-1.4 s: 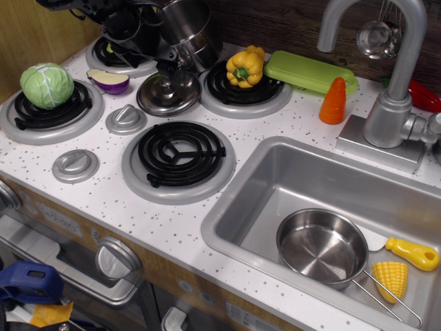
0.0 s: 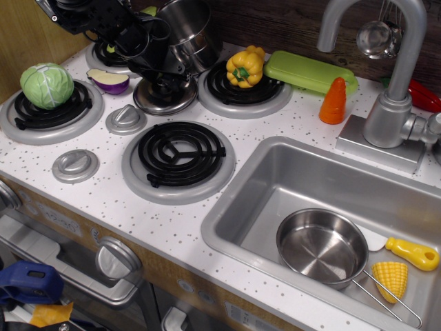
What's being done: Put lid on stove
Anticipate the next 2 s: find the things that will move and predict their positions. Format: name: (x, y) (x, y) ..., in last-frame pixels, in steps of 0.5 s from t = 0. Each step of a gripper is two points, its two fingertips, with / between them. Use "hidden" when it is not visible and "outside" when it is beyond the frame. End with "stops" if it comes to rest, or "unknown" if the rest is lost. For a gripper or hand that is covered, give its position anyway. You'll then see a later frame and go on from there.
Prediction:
round steel pot lid: (165, 92) (168, 92) (161, 80) (171, 98) (180, 115)
black robot gripper: (158, 90)/(172, 92) (160, 89)/(173, 91) (152, 74)/(167, 77) (163, 92)/(179, 94) (170, 110)/(187, 111)

